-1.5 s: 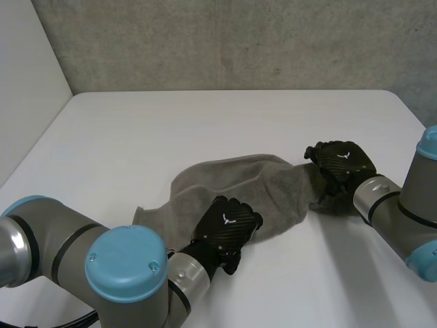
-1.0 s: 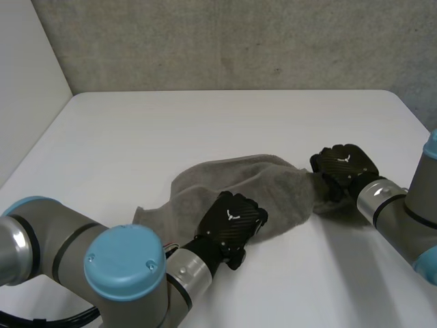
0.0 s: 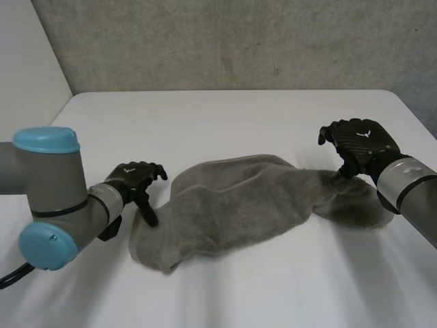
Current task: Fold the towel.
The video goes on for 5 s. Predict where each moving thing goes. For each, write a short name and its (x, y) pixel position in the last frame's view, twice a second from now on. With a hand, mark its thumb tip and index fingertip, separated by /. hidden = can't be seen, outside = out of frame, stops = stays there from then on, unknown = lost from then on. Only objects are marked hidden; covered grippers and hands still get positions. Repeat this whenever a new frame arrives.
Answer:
grey towel: (249, 207) (250, 207) (251, 207) (251, 207) (243, 187) (236, 168) (232, 160) (234, 171) (236, 178) (230, 169) (203, 120)
left robot hand: (154, 223)/(165, 178) (158, 231)/(170, 193) (163, 239)/(176, 208) (167, 247)/(181, 222) (157, 206)/(168, 184) (147, 165)/(154, 146) (140, 146)/(144, 129) (135, 162)/(140, 145) (132, 171)/(138, 154) (127, 152)/(132, 135) (41, 42)/(46, 20)
right robot hand: (339, 176)/(321, 143) (330, 182)/(308, 144) (320, 187)/(295, 146) (311, 193)/(281, 147) (301, 178)/(279, 144) (292, 163)/(276, 141) (300, 168)/(286, 146) (334, 200)/(315, 165) (348, 225)/(327, 184) (354, 172)/(345, 161) (422, 52)/(406, 33)

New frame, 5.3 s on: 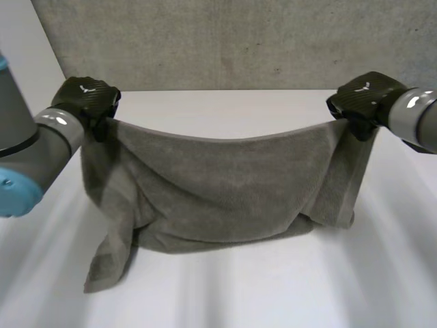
grey towel: (217, 191) (218, 34) (223, 159) (230, 160) (238, 161) (242, 179) (240, 188) (241, 186) (242, 189) (242, 189) (273, 194)
left robot hand: (102, 134)/(111, 119) outside (114, 163)/(119, 146) (102, 172)/(108, 154) (89, 181)/(96, 161) (89, 190)/(98, 170) (118, 170)/(126, 153) (138, 164)/(150, 128) (139, 191)/(155, 130) (137, 210)/(154, 139) (136, 208)/(153, 137)
right robot hand: (354, 130)/(337, 117) outside (343, 174)/(328, 158) (372, 168)/(358, 150) (401, 162)/(387, 143) (409, 168)/(392, 150) (373, 165)/(357, 149) (358, 166)/(341, 134) (363, 203)/(341, 158) (367, 224)/(350, 195) outside

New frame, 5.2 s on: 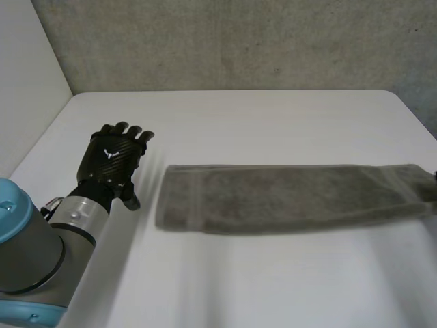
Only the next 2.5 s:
grey towel: (294, 197) (265, 191) (251, 199) (238, 202) (225, 203) (215, 203)
left robot hand: (135, 207)/(152, 135) (130, 171)/(145, 92) (163, 184)/(182, 113) (168, 183)/(187, 113) (155, 174)/(169, 100) (145, 166)/(155, 89)
right robot hand: outside (251, 147)/(234, 131) (286, 185)/(257, 148) (271, 213)/(239, 175) (222, 234)/(196, 208) (183, 251)/(161, 234)

